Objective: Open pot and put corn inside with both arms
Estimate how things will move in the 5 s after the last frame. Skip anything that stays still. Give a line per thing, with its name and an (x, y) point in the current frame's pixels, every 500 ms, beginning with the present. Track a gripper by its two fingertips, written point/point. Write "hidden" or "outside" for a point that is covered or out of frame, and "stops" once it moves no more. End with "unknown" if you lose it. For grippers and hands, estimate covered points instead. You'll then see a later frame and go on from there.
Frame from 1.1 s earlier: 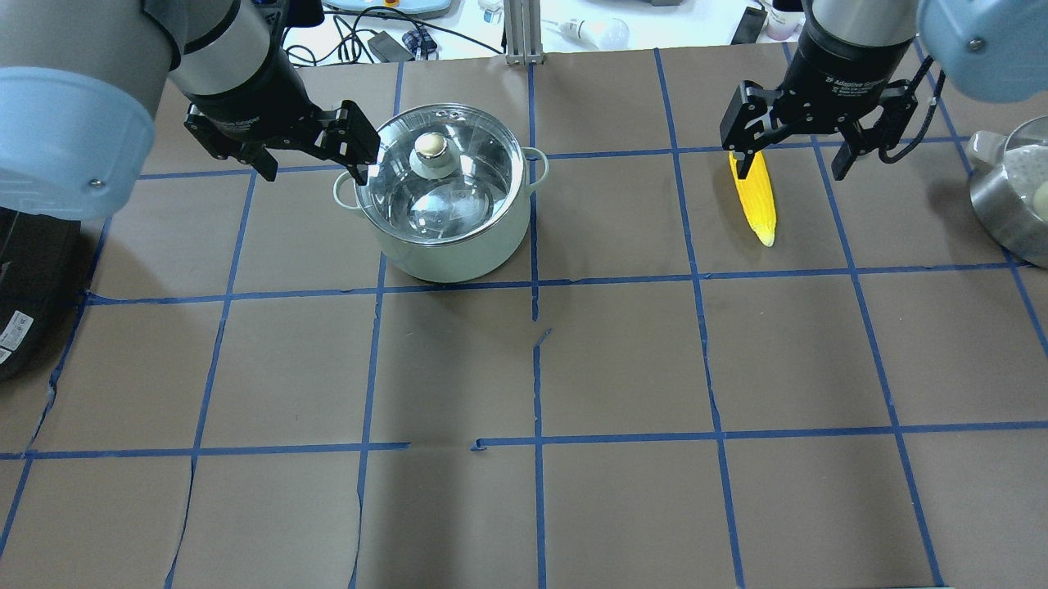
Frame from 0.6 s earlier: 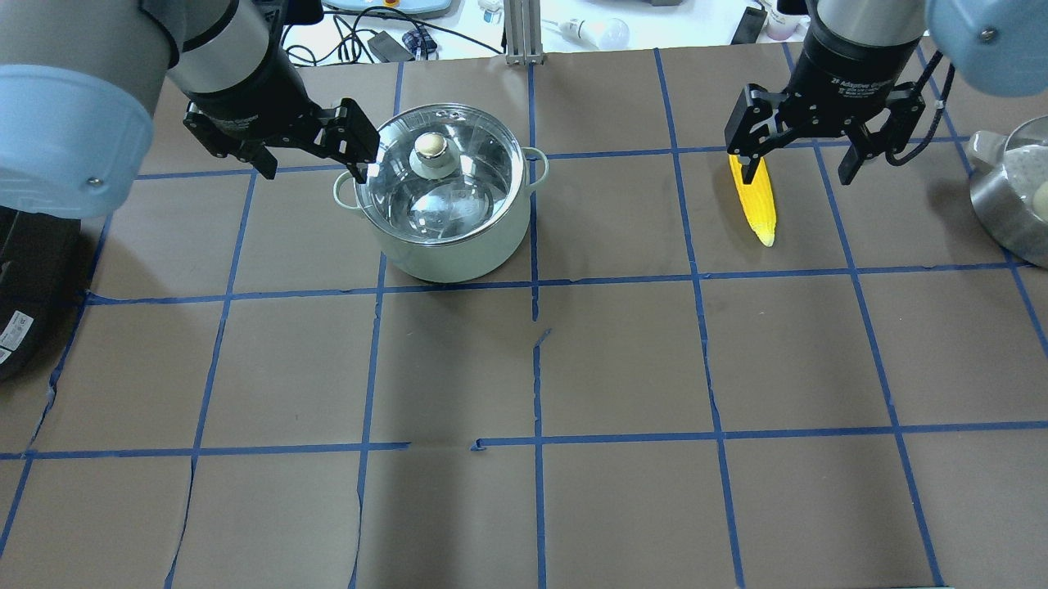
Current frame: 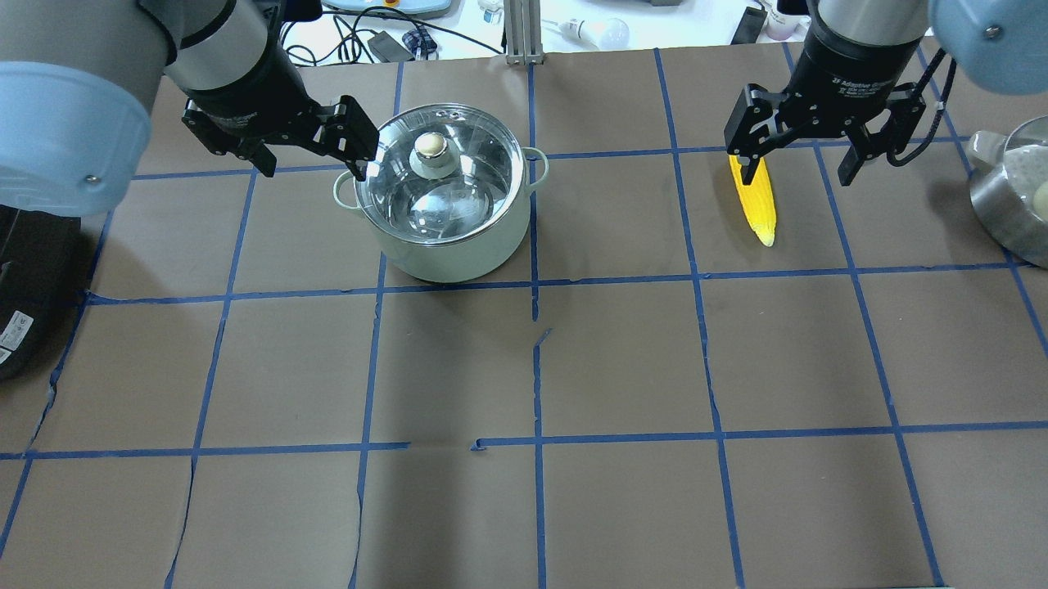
glass pot lid: (440, 172) (440, 172) (440, 172) (440, 172) (440, 172) (440, 172) (440, 172) (440, 170) (427, 163) (371, 155) (316, 147)
yellow corn cob: (755, 193) (755, 193) (755, 193) (755, 193) (755, 193) (755, 193) (755, 193) (755, 193) (744, 185) (695, 151) (647, 116)
robot's left gripper: (278, 171)/(361, 174) (278, 172)/(361, 175) (278, 172)/(361, 175) (279, 167)/(362, 168) (319, 148)/(393, 141) (381, 138)/(446, 131) (399, 149)/(460, 143) (417, 154)/(452, 150) (413, 137)/(448, 133) (366, 116)/(403, 112) (286, 117)/(329, 116)
robot's right gripper: (749, 178)/(839, 179) (751, 181)/(840, 182) (751, 182)/(839, 182) (749, 176)/(837, 177) (775, 167)/(861, 167) (784, 159)/(857, 160) (754, 175)/(815, 175) (729, 188)/(783, 190) (728, 194)/(766, 195) (743, 151)/(767, 152) (629, 105)/(655, 109)

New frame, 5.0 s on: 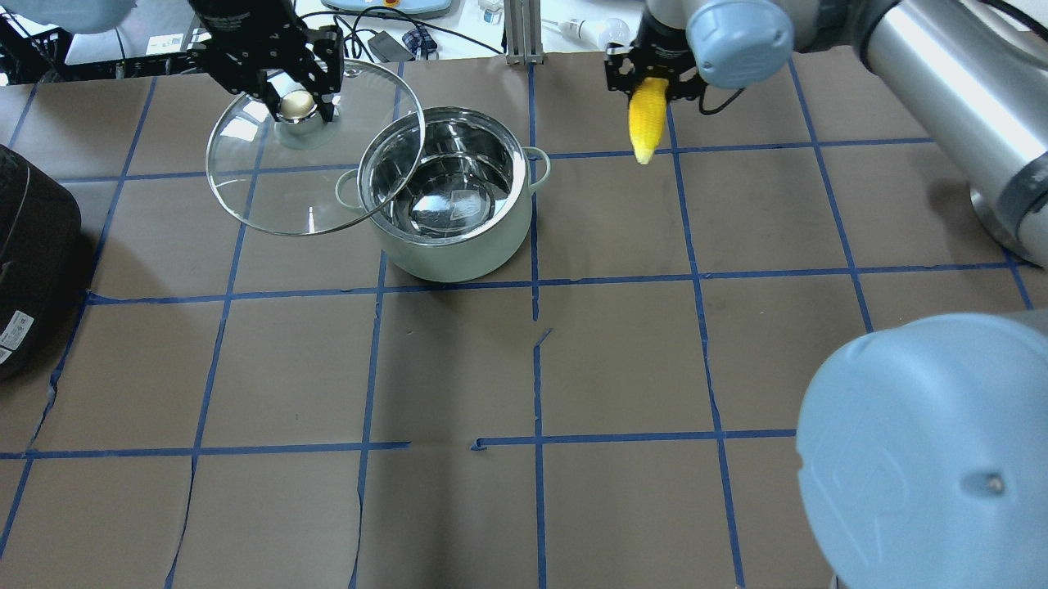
glass pot lid: (316, 147) (274, 179) (218, 191) (180, 202) (173, 229) (223, 259) (231, 265) (239, 272) stops
yellow corn cob: (647, 116) (530, 126) (456, 163) (439, 177) (440, 181) (449, 190) stops
robot's left gripper: (286, 117)/(329, 116) (234, 157)/(279, 157) (176, 161)/(220, 159) (123, 182)/(163, 182) (158, 215)/(192, 216) (197, 239)/(227, 239) (208, 251)/(237, 251) (185, 238)/(240, 239) (156, 204)/(220, 205) (153, 163)/(234, 160) (241, 171)/(329, 168)
robot's right gripper: (629, 105)/(655, 109) (506, 127)/(509, 127) (455, 161)/(459, 161) (442, 174)/(448, 175) (415, 154)/(465, 158) (424, 145)/(487, 145) (538, 121)/(610, 122) (678, 138)/(759, 139) (710, 194)/(794, 194) (726, 212)/(813, 212) (730, 211)/(817, 212)

